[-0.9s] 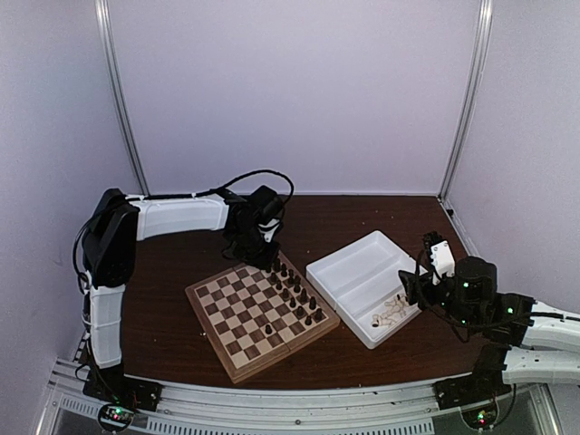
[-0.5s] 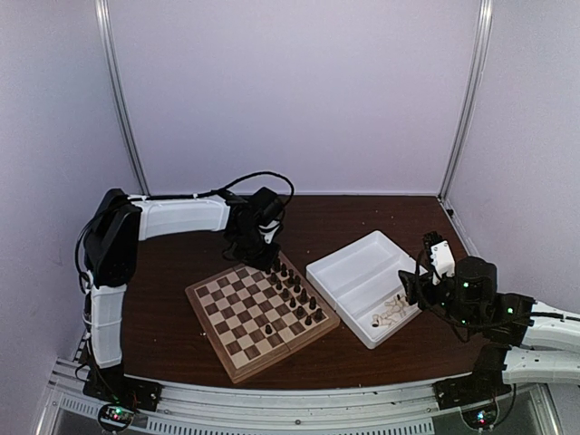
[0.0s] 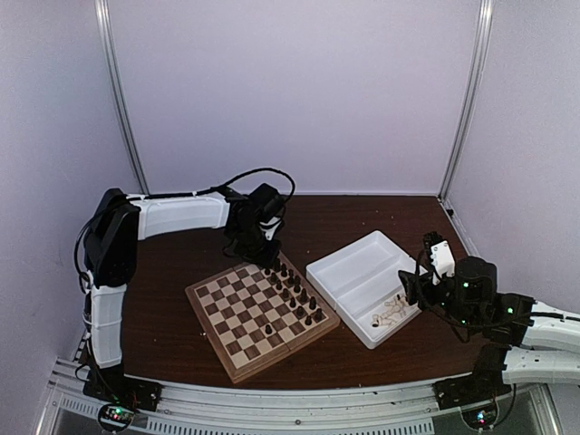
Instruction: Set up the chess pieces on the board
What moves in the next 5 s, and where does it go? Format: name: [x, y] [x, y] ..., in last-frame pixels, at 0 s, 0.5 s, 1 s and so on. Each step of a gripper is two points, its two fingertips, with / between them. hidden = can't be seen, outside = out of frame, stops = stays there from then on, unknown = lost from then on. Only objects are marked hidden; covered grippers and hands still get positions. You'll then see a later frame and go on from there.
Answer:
dark chess pawn: [268, 329] [268, 329] [268, 329] hidden hidden hidden hidden [251, 285] [254, 258] [256, 258] [258, 260]
robot's left gripper: [264, 264]/[272, 267] [253, 256]/[263, 259] [265, 313]/[276, 318] [261, 323]/[275, 330] [264, 326]/[274, 331] [266, 326]/[272, 329] [267, 324]/[270, 326] [251, 287]/[254, 288] [251, 255]/[254, 256] [255, 251]/[258, 252] [258, 256]/[261, 257]

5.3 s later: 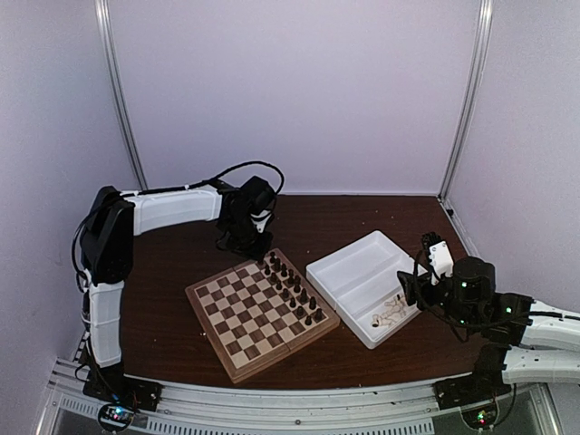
robot's left gripper: [258, 259]/[261, 260] [259, 258]/[262, 259] [261, 260]/[264, 261] [260, 259]/[263, 260] [258, 259]/[264, 260] [257, 255]/[267, 258] [207, 216]/[238, 224] [133, 233]/[169, 235] [128, 253]/[162, 257] [126, 258]/[158, 261] [136, 253]/[165, 257]
robot's right gripper: [398, 274]/[425, 262] [398, 274]/[425, 262] [398, 274]/[425, 262] [398, 274]/[425, 262] [398, 274]/[425, 262] [398, 274]/[425, 262] [401, 271]/[428, 260] [449, 221]/[480, 228] [429, 249]/[459, 244] [427, 245]/[457, 243] [428, 238]/[458, 237]

